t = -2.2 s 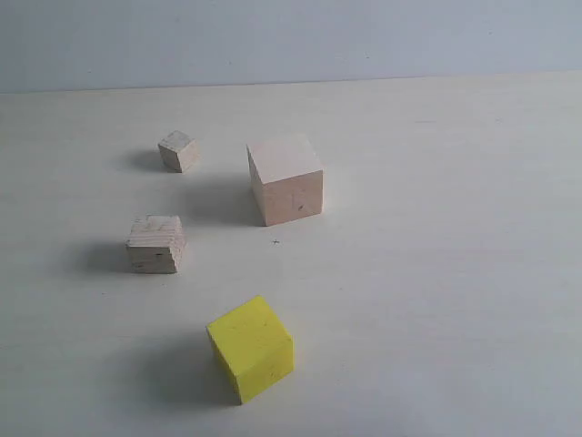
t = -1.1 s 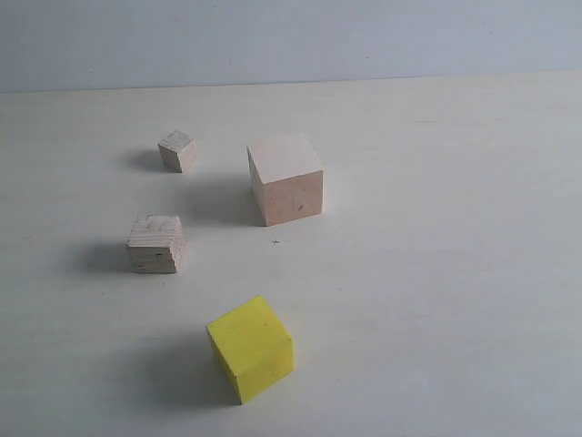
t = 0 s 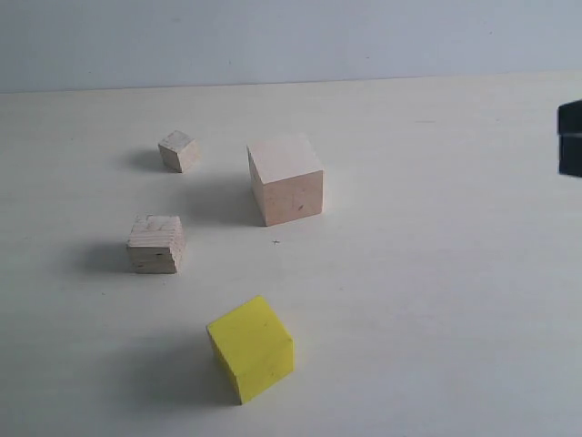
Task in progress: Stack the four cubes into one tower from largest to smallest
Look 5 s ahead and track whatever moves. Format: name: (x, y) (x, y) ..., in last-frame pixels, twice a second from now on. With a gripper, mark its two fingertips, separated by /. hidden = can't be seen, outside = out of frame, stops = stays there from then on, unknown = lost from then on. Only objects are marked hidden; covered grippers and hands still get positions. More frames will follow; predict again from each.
large wooden cube: (286, 179) (286, 179) (286, 179) (286, 179) (286, 179) (286, 180) (286, 183) (286, 191) stops
robot's right gripper: (555, 125)/(556, 125) (479, 165)/(480, 165) (462, 107)/(462, 107) (371, 104)/(372, 104) (303, 103)/(303, 103) (281, 119)/(281, 119) (282, 137)/(282, 137) (292, 152)/(292, 152) (280, 148)/(280, 148) (276, 147)/(277, 147) (295, 109)/(295, 109)

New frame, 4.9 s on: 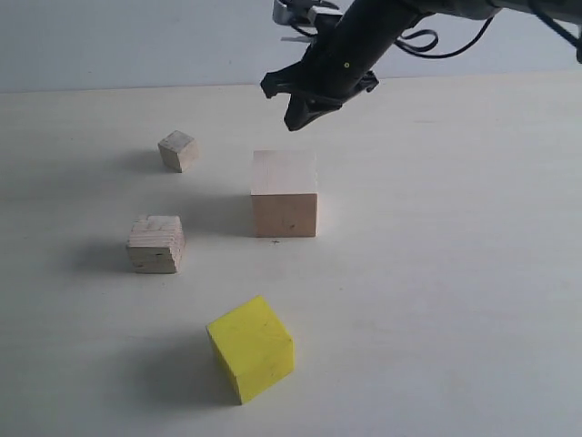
robot's left gripper: outside outside outside outside outside outside (53, 106)/(54, 106) (126, 180)/(152, 209) (206, 218)/(238, 278) (240, 255)/(276, 304) (242, 263)/(276, 329)
robot's right gripper: (287, 126)/(288, 126) (339, 47)/(340, 47) outside (479, 29)/(480, 29) outside (542, 9)/(543, 9) (538, 34)/(538, 34) (535, 33)/(536, 33) (538, 40)/(538, 40) (552, 67)/(552, 67) (553, 77)/(553, 77)

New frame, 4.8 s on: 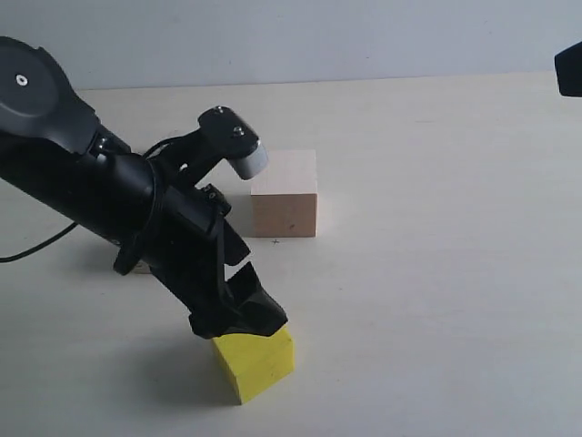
robot's left gripper: (248, 266)/(282, 332) (241, 279)/(275, 341) (240, 288)/(274, 349) (240, 292)/(273, 354) (239, 294)/(274, 355) (237, 293)/(270, 356) (240, 298)/(274, 363) (242, 310)/(279, 376) (241, 313)/(276, 380) (246, 305)/(283, 379) (247, 292)/(271, 377)
robot's right gripper: (553, 76)/(553, 76) (553, 81)/(553, 81) (553, 85)/(553, 85) (553, 85)/(553, 85) (551, 85)/(551, 85) stops

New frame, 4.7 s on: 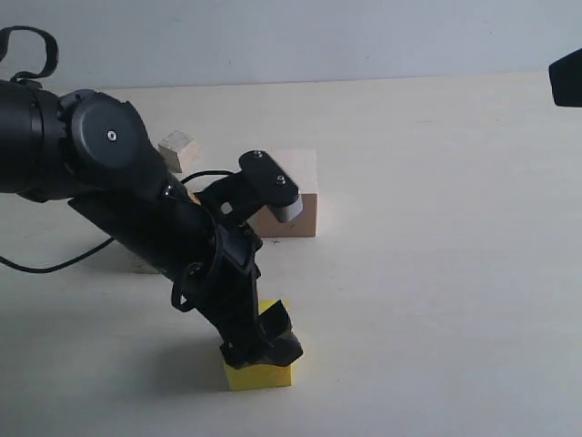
yellow cube: (257, 345) (257, 345) (257, 345) (257, 350) (251, 305) (249, 171) (257, 138) (264, 130) (281, 121) (285, 126) (280, 140)
robot's left gripper: (257, 287)/(296, 362) (248, 293)/(263, 382) (262, 299)/(267, 394) (262, 323)/(265, 396) (258, 310)/(255, 376) (241, 139)/(244, 204) (257, 104)/(250, 162) (269, 106)/(263, 154) (285, 103)/(282, 150) (287, 109)/(284, 152) (284, 121)/(282, 163)
robot's right gripper: (547, 87)/(547, 87) (547, 87)/(547, 87) (547, 87)/(547, 87) (547, 89)/(548, 89) (547, 90)/(548, 90) (544, 91)/(544, 91) (543, 93)/(543, 93) (543, 91)/(543, 91) (543, 102)/(544, 102) stops

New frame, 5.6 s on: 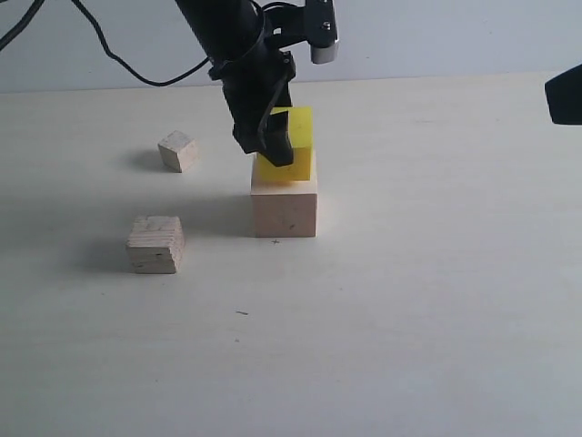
robot's left gripper: (289, 124)/(287, 165) (287, 127)/(285, 168) (288, 123)/(286, 165) (288, 122)/(286, 165) (288, 118)/(288, 161) (288, 117)/(288, 161) (287, 108)/(286, 153) (267, 47)/(279, 93) (151, 17)/(210, 54) (115, 126)/(186, 156) (102, 154)/(176, 172)
robot's right gripper: (544, 105)/(544, 105) (544, 107)/(544, 107) (544, 112)/(545, 112) (545, 117)/(545, 117) (545, 119)/(545, 119) (545, 119)/(545, 119) (545, 119)/(546, 119) (546, 121)/(546, 121) (546, 125)/(547, 124) (548, 134)/(548, 134) (549, 137)/(549, 137)

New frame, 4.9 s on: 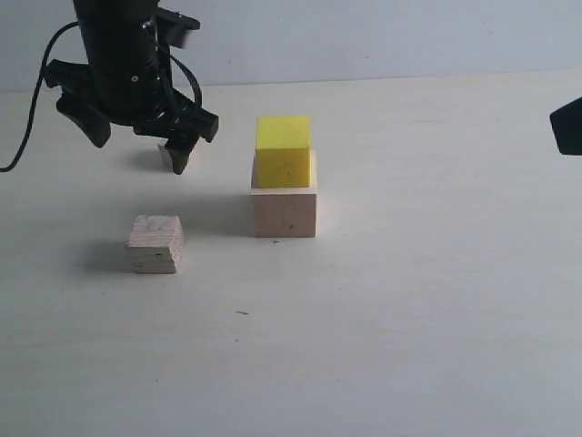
medium wooden cube: (156, 244) (156, 244) (156, 244) (156, 244) (156, 244) (151, 242) (138, 203) (175, 50) (233, 50) (271, 64) (290, 71)
robot's left gripper: (107, 145)/(180, 170) (91, 213)/(167, 221) (113, 208)/(187, 212) (119, 216)/(191, 219) (125, 236)/(194, 241) (134, 248)/(187, 252) (123, 191)/(162, 209) (165, 49)/(210, 58) (215, 55)/(271, 52) (252, 65)/(309, 56) (270, 80)/(323, 71)

